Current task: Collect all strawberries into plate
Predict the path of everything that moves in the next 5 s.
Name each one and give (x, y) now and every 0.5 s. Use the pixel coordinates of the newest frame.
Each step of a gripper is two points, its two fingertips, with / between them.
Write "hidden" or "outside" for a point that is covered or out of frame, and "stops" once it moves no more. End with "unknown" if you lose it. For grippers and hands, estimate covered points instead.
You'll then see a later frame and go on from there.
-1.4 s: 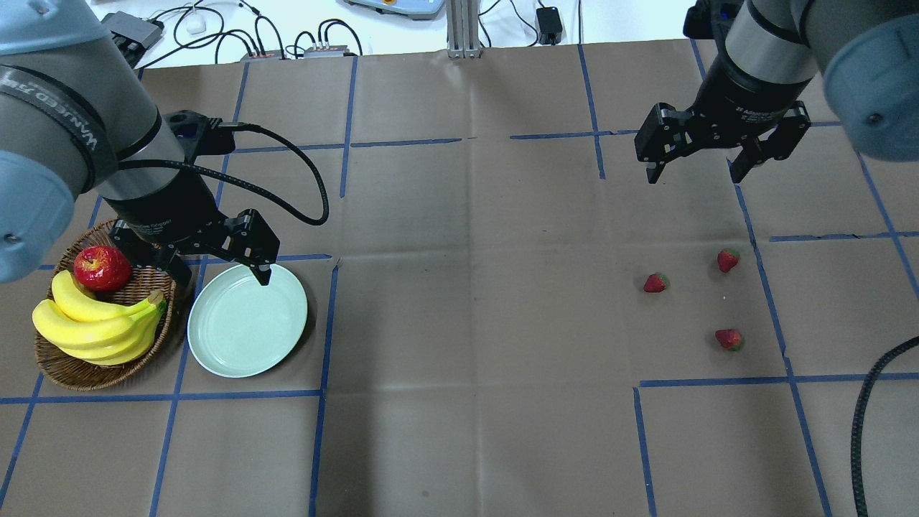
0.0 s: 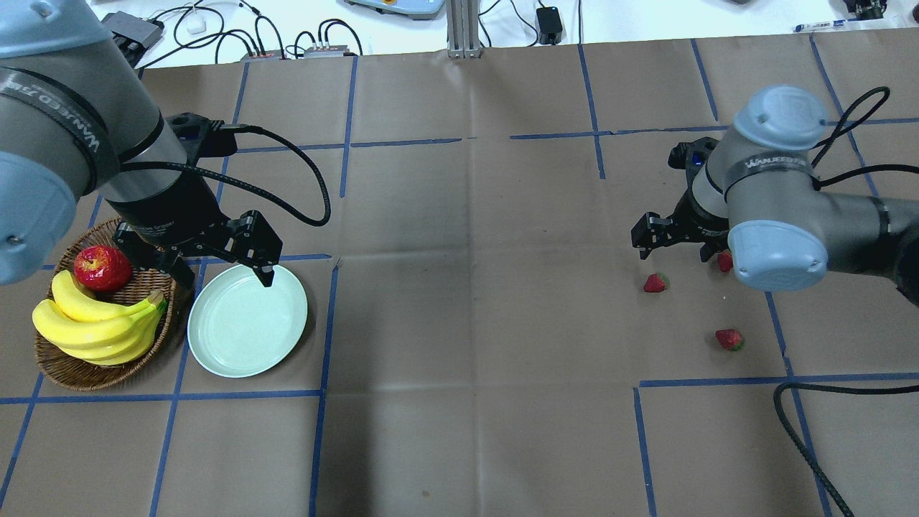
red strawberry: (655, 283) (655, 283) (655, 283) (653, 283) (646, 280) (648, 260) (584, 249) (505, 245) (468, 255) (456, 260) (459, 261)
robot's left gripper: (195, 284)/(268, 281) (190, 262)/(263, 259) (195, 256)/(268, 253) (201, 256)/(274, 254) (206, 258)/(279, 257) (209, 259)/(281, 258) (210, 260)/(282, 259) (214, 267)/(285, 266) (222, 274)/(291, 273) (229, 287)/(297, 287) (263, 294)/(326, 288)
robot's right gripper: (645, 253)/(701, 256) (620, 267)/(672, 269) (622, 275)/(673, 277) (626, 281)/(669, 283) (635, 281)/(658, 282) (639, 271)/(659, 272) (594, 236)/(614, 237) (487, 248)/(506, 250) (447, 258)/(465, 260) (452, 242)/(488, 248) (500, 213)/(555, 219)

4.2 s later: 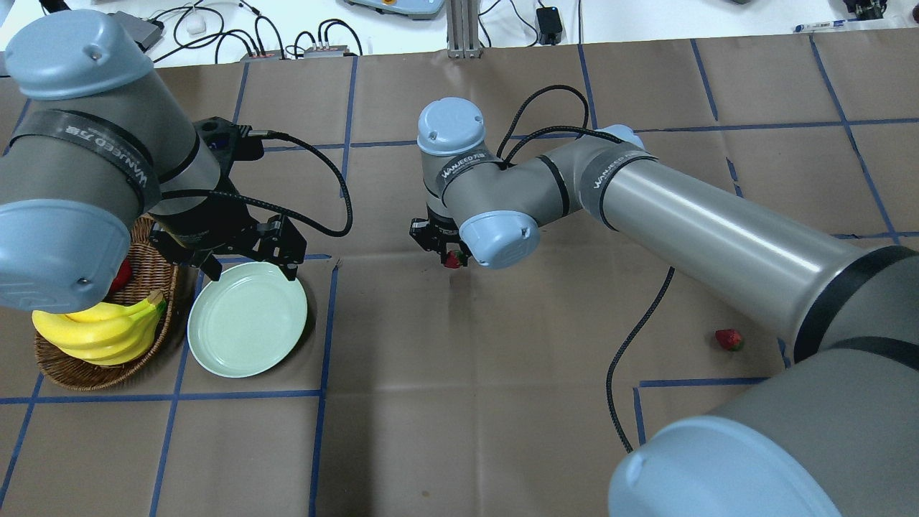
red strawberry: (454, 258) (458, 261) (459, 261) (459, 261) (459, 261) (459, 261) (459, 261) (459, 261) (455, 255) (409, 258) (329, 284)
red strawberry: (729, 339) (729, 339) (729, 339) (729, 339) (729, 339) (729, 339) (729, 339) (731, 339) (734, 340) (734, 340) (729, 315)
robot's left gripper: (224, 278)/(293, 277) (238, 294)/(304, 292) (287, 287)/(348, 282) (358, 257)/(412, 256) (409, 246)/(460, 241) (429, 252)/(477, 247) (431, 259)/(476, 254) (439, 263)/(472, 258) (446, 260)/(465, 257) (404, 254)/(424, 256) (309, 285)/(330, 290)
robot's right gripper: (450, 257)/(469, 259) (458, 229)/(507, 237) (542, 209)/(599, 214) (660, 239)/(719, 240) (727, 280)/(785, 278) (711, 335)/(766, 335) (705, 335)/(759, 335) (711, 332)/(751, 331) (715, 335)/(742, 335) (716, 337)/(736, 336) (722, 318)/(740, 318)

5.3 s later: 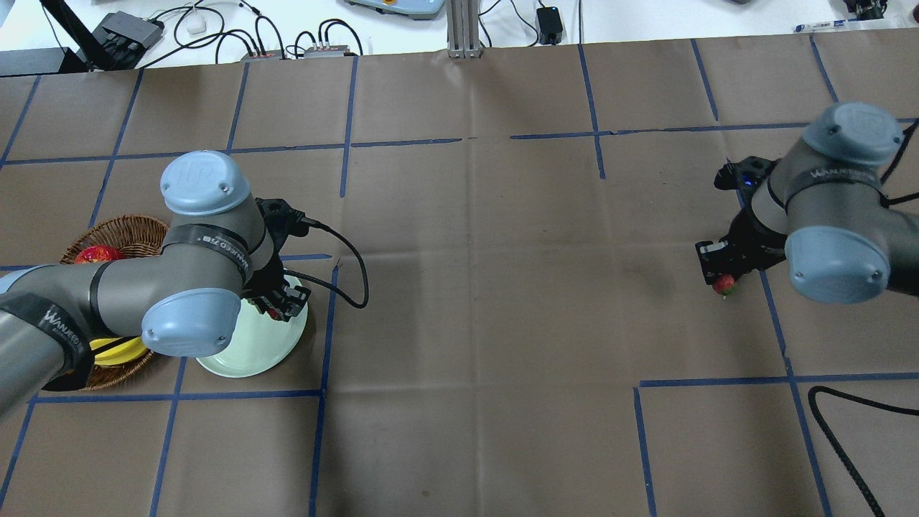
red strawberry: (274, 309) (245, 325) (244, 329) stops
red strawberry: (724, 284) (593, 246) (541, 249) (499, 258) (472, 265) (471, 267) (471, 267) (471, 267) (471, 267) (471, 267) (464, 265)
robot's left gripper: (267, 310)/(287, 316) (234, 326)/(253, 332) (221, 323)/(258, 334) (226, 319)/(272, 332) (254, 317)/(297, 327) (276, 314)/(321, 317) (324, 290)/(372, 289) (387, 258)/(437, 252) (431, 259)/(479, 248) (441, 267)/(487, 255) (456, 269)/(477, 264)
robot's right gripper: (707, 280)/(726, 278) (587, 238)/(605, 238) (482, 252)/(499, 254) (463, 260)/(480, 262) (460, 248)/(493, 253) (517, 205)/(572, 212) (636, 205)/(694, 204) (711, 232)/(766, 230) (704, 249)/(756, 246) (706, 255)/(749, 253) (717, 260)/(735, 259)

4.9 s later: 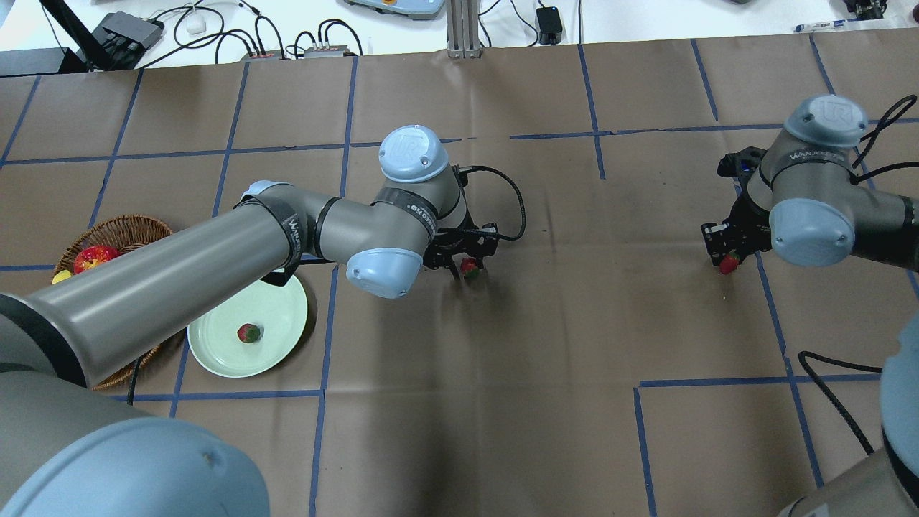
red strawberry: (470, 267) (442, 259) (367, 273) (296, 299) (267, 323) (261, 353) stops
red strawberry: (729, 263) (736, 240) (675, 231) (573, 241) (483, 259) (472, 261) stops
robot's left gripper: (452, 270)/(481, 262) (450, 262)/(467, 259) (361, 264)/(379, 267) (267, 303)/(284, 310) (244, 314)/(269, 324) (243, 305)/(287, 320) (277, 300)/(323, 308) (347, 273)/(397, 272) (434, 252)/(483, 255) (455, 250)/(501, 259) (456, 260)/(497, 268)
robot's right gripper: (716, 260)/(735, 259) (726, 241)/(746, 240) (672, 223)/(692, 222) (549, 240)/(569, 242) (476, 255)/(495, 257) (462, 254)/(485, 257) (468, 202)/(522, 209) (567, 157)/(632, 161) (629, 182)/(703, 182) (634, 182)/(710, 183) (636, 170)/(713, 171)

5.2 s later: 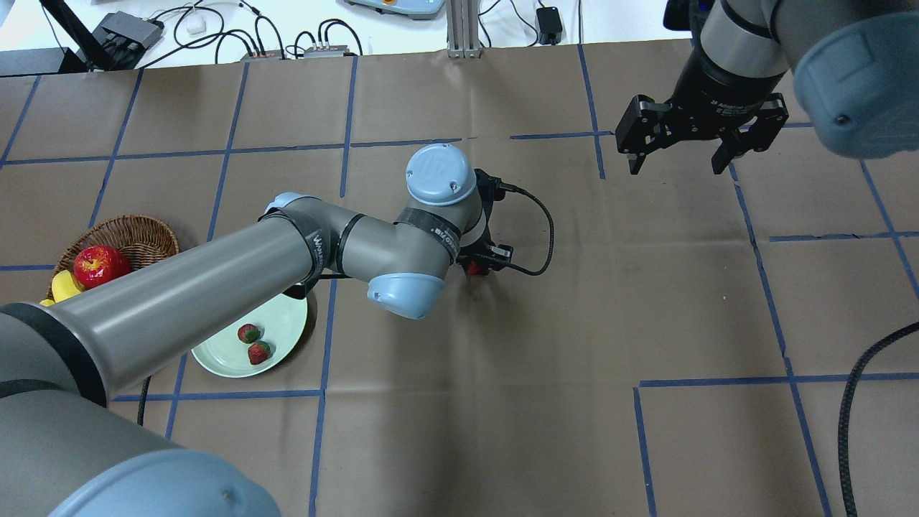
red strawberry: (477, 266) (406, 265) (334, 264) (293, 286) (262, 312) (245, 311) stops
robot's left gripper: (463, 263)/(490, 269) (461, 248)/(478, 251) (351, 249)/(368, 255) (259, 298)/(276, 305) (245, 301)/(269, 311) (242, 286)/(284, 300) (274, 255)/(325, 259) (270, 233)/(339, 231) (267, 244)/(342, 239) (271, 257)/(345, 251) (271, 259)/(345, 253)
robot's right gripper: (635, 168)/(711, 169) (649, 167)/(725, 169) stops

